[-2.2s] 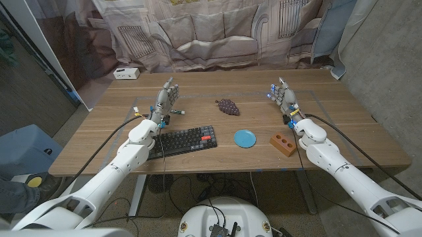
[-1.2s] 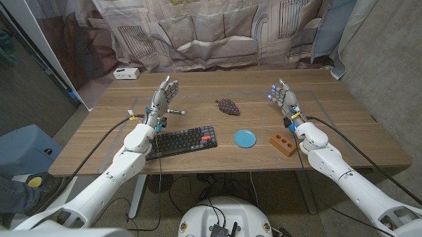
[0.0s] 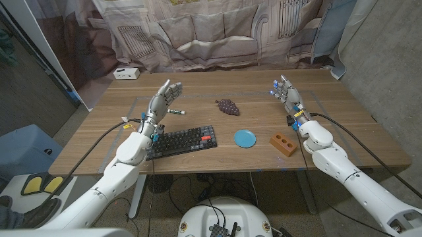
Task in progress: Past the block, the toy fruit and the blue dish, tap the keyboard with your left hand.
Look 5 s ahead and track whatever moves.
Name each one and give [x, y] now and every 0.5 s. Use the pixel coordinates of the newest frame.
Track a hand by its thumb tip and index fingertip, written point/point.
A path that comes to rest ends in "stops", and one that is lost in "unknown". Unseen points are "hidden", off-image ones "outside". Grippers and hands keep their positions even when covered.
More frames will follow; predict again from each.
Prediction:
left robot hand: [169, 80]/[180, 83] [169, 83]/[180, 85] [172, 87]/[181, 87] [178, 93]/[182, 89] [183, 100]/[185, 92] [188, 107]/[188, 96] [193, 113]/[191, 103] [198, 116]/[193, 107] [201, 119]/[194, 111] [205, 122]/[196, 115] [208, 125]/[197, 119]
right robot hand: [282, 76]/[275, 82] [283, 75]/[274, 80] [283, 74]/[274, 79] [283, 74]/[274, 79] [282, 75]/[274, 80] [282, 76]/[273, 81] [283, 78]/[274, 83] [285, 80]/[276, 85] [287, 82]/[278, 87] [289, 83]/[280, 88] [291, 84]/[282, 89]

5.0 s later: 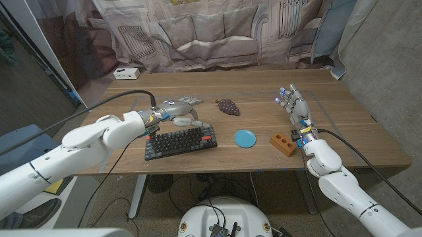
left robot hand: [208, 125]/[197, 119] [209, 128]/[198, 122] [210, 131]/[199, 125] [212, 134]/[200, 127] [213, 137]/[202, 129] [215, 139]/[203, 131] [215, 141]/[204, 132] [216, 143]/[204, 133] stops

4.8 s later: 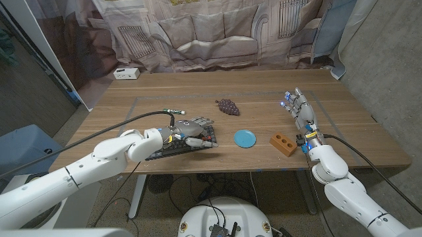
left robot hand: [218, 145]/[206, 135] [218, 145]/[207, 135] [218, 145]/[207, 135] [217, 144]/[206, 134] [217, 141]/[205, 132] [216, 138]/[208, 125] [216, 134]/[213, 116] [215, 128]/[213, 108] [213, 118]/[209, 100] [210, 107]/[202, 92] [204, 97]/[196, 86]

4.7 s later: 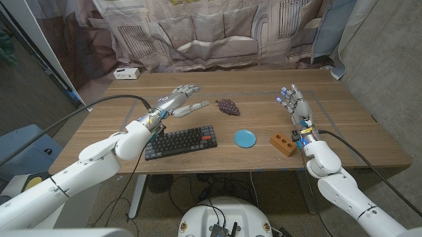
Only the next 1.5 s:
left robot hand: [208, 103]/[200, 88] [201, 93]/[194, 84] [193, 83]/[188, 80] [187, 76]/[183, 77]

